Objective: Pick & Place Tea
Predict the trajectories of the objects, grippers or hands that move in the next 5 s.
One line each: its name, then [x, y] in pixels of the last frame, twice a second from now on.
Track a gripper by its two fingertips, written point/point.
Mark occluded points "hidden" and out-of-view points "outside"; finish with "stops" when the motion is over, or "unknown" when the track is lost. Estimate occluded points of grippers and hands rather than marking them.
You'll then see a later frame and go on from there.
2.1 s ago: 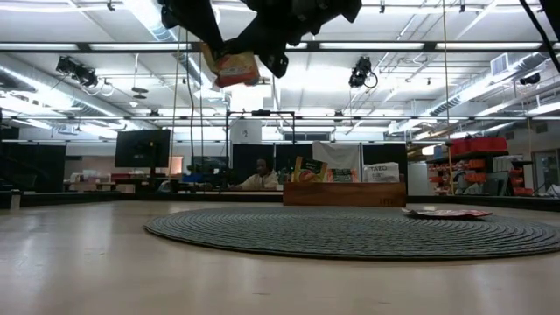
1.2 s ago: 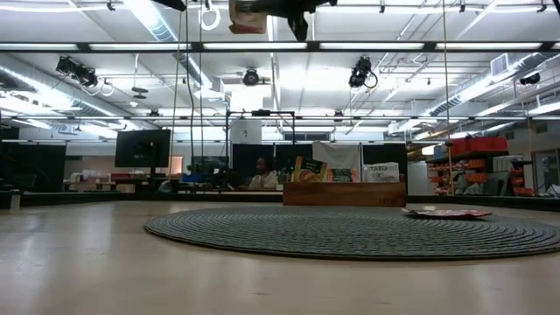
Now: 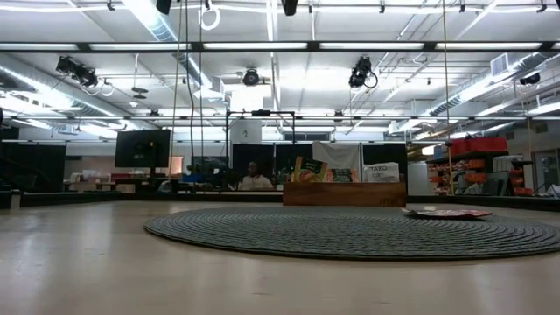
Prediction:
yellow-orange tea packet: hidden [230, 13] [237, 24] [248, 41] [256, 53] [261, 61] [278, 93] [300, 140] [306, 164] [309, 174] [312, 179]
robot's left gripper: outside outside [227, 43]/[227, 43] [241, 50]/[241, 49] [246, 66]/[246, 66] [249, 69]/[249, 68] [241, 86]/[245, 77] [239, 71]/[242, 58] [243, 53]/[246, 38] [244, 46]/[247, 30] [244, 46]/[247, 30]
robot's right gripper: outside outside outside [273, 21]/[275, 36] [255, 25]/[259, 43] [256, 53]/[257, 58] [276, 82]/[276, 82] [298, 139]/[298, 139] [303, 156]/[303, 156] [306, 171]/[306, 171] [298, 153]/[301, 152]

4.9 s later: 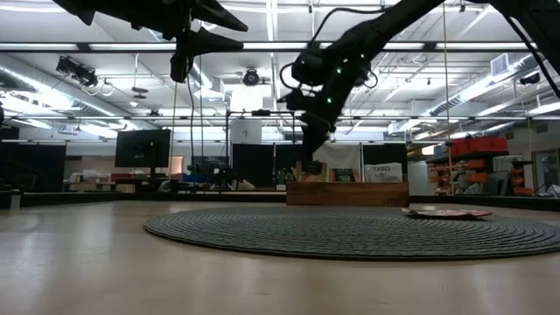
red tea packet: [446, 213] [446, 213] [446, 213] [446, 213] [446, 213] [446, 213] [445, 211] [443, 209] [395, 161] [336, 100] [286, 51]
robot's left gripper: [244, 46]/[247, 30] [243, 45]/[246, 28] [241, 32]/[242, 13] [236, 40]/[237, 21] [237, 47]/[239, 30] [237, 48]/[239, 31] [236, 50]/[239, 33] [235, 52]/[238, 35] [241, 46]/[245, 29] [239, 14]/outside [238, 19]/[243, 6]
robot's right gripper: [301, 162]/[302, 161] [320, 131]/[323, 136] [365, 107]/[367, 115] [412, 96]/[413, 104] [433, 133]/[429, 139] [464, 175]/[449, 179] [464, 221]/[443, 217] [455, 218]/[452, 218] [377, 135]/[377, 135] [308, 77]/[309, 77] [292, 55]/[292, 55]

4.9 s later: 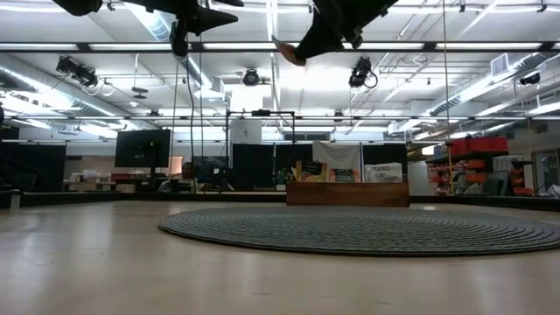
red tea packet: [289, 52] [276, 51] [275, 43] [273, 36] [271, 34] [270, 35] [272, 45] [283, 42] [286, 43] [287, 43] [312, 83]
robot's left gripper: [238, 18]/[243, 4] [238, 28]/[246, 8] [247, 47]/[259, 21] [252, 48]/[263, 22] [252, 49]/[262, 24] [262, 43]/[269, 27] [266, 38]/[267, 38] [281, 30]/[281, 30] [279, 39]/[279, 39] [279, 39]/[279, 39] [277, 52]/[278, 45]
robot's right gripper: [295, 60]/[295, 60] [281, 58]/[281, 58] [280, 50]/[280, 50] [276, 43]/[276, 43] [273, 38]/[273, 38] [271, 37]/[271, 37] [271, 42]/[274, 43] [299, 1]/[301, 17] [299, 11]/[295, 32] [292, 29]/[290, 40] [303, 62]/[303, 62]

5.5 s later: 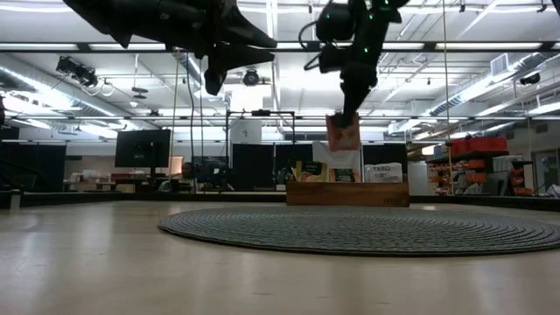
red tea packet: [343, 132] [346, 161] [347, 173] [346, 178] [346, 181] stops
robot's left gripper: [274, 58]/[276, 46] [274, 52]/[276, 40] [274, 54]/[276, 41] [274, 55]/[276, 42] [274, 55]/[276, 43] [251, 38]/[251, 38] [194, 14]/[194, 14] outside outside outside [138, 56]/[138, 56]
robot's right gripper: [345, 121]/[345, 121] [349, 150]/[349, 150] [350, 163]/[350, 163] [348, 172]/[348, 172] [341, 152]/[342, 152] [347, 90]/[347, 90] [329, 67]/[329, 68] [329, 80]/[329, 81] [336, 92]/[336, 92] stops

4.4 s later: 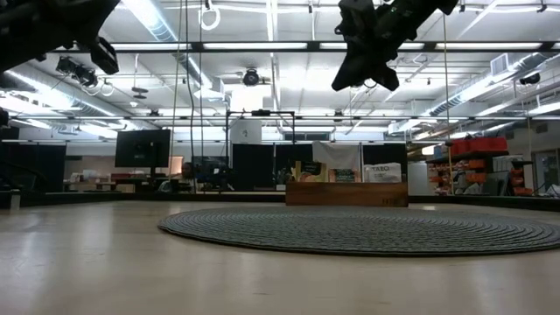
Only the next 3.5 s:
robot's left gripper: outside [138, 52]/[138, 51] [137, 83]/[137, 83] [139, 87]/[138, 87] [139, 83]/[139, 82] stops
robot's right gripper: [333, 89]/[334, 90] [333, 89]/[333, 89] [334, 85]/[334, 86] [359, 36]/[359, 36] outside outside outside [446, 52]/[446, 52]

